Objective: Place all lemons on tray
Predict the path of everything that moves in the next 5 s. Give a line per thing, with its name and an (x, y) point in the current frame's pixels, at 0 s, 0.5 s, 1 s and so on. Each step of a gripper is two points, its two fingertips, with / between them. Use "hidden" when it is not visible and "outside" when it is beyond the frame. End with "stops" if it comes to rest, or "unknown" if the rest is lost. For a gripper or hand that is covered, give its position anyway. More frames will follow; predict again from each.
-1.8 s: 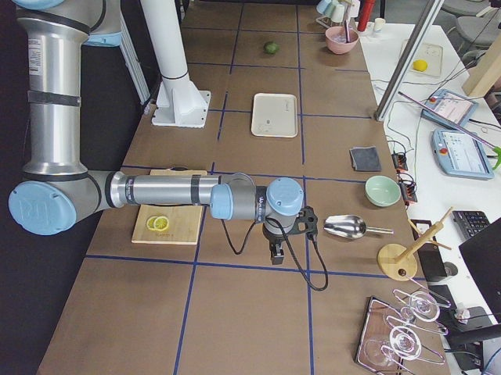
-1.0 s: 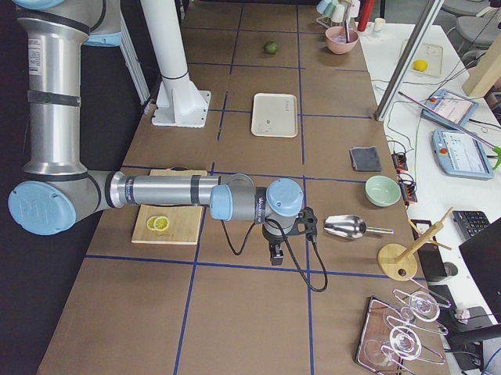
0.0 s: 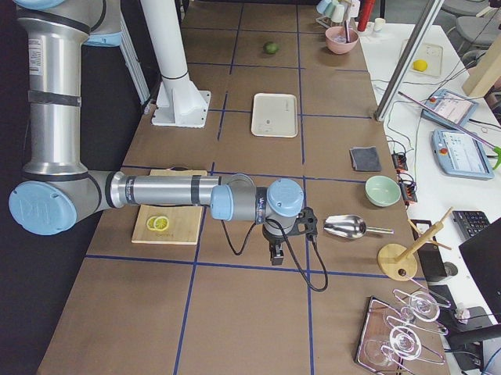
yellow lemon: hidden hidden hidden (260, 213) (260, 213) (260, 213) (260, 213) (263, 203) (267, 189) (271, 163) (274, 122)
robot's right gripper: (270, 231)/(274, 258) (270, 231)/(273, 258) (270, 222)/(272, 248) (267, 204)/(264, 227) (264, 198)/(259, 219) (265, 197)/(260, 216) (264, 201)/(259, 220) (263, 203)/(258, 221) (264, 200)/(261, 214) (274, 151)/(272, 163) (275, 118)/(274, 129)

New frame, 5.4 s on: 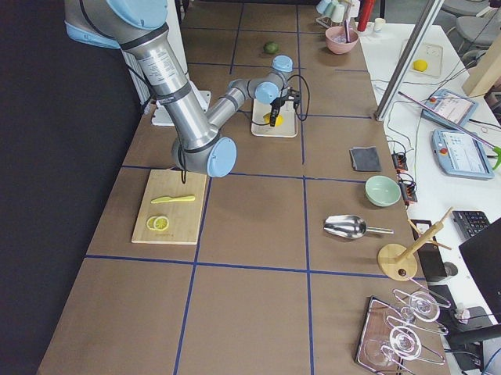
robot's left gripper: outside outside outside outside outside (275, 7)/(273, 12) (272, 28)/(269, 33) (270, 37)/(267, 43) (272, 42)/(269, 48) (271, 44)/(268, 50) (270, 45)/(267, 51)
robot's right gripper: (274, 116)/(272, 126) (273, 117)/(271, 126) (273, 118)/(270, 128) (273, 112)/(271, 125) (274, 106)/(270, 120) (275, 124)/(272, 141) (274, 137)/(272, 154) stops

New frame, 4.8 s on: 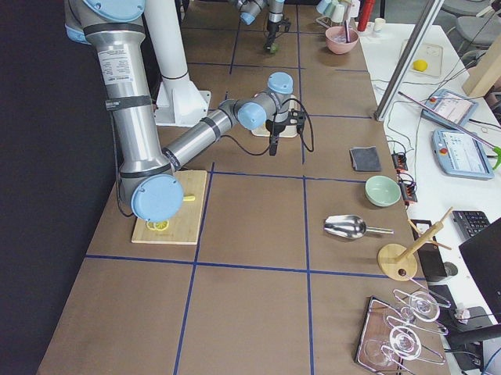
green lemon: (271, 48) (276, 51) (279, 54) hidden hidden hidden hidden hidden hidden hidden (272, 100)
robot's left gripper: (270, 45)/(267, 51) (271, 48)/(269, 52) (276, 61)/(276, 65) (272, 86)/(271, 91) (275, 95)/(275, 102) (273, 97)/(272, 103) (271, 98)/(270, 104) (272, 93)/(271, 102) (278, 66)/(277, 74) (282, 33)/(278, 40) (288, 2)/(284, 8)
robot's right gripper: (274, 137)/(272, 154) (274, 137)/(272, 154) (274, 137)/(272, 154) (273, 140)/(271, 157) (273, 141)/(271, 158) (273, 140)/(271, 157) (273, 140)/(271, 158) (273, 141)/(271, 158) (276, 145)/(275, 163) (276, 170)/(277, 191) (275, 196)/(277, 219)

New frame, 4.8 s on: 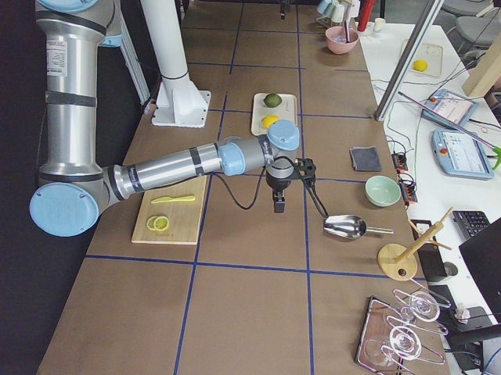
robot's left gripper: (286, 11)/(282, 18) outside outside outside outside outside stops
robot's right gripper: (275, 188)/(277, 211) (271, 207)/(273, 232) (264, 225)/(266, 251) (265, 228)/(266, 255) (265, 228)/(267, 255) (264, 229)/(265, 256) (265, 230)/(265, 257) (270, 231)/(271, 258) (272, 231)/(273, 258) (274, 231)/(276, 258) (275, 230)/(278, 257)

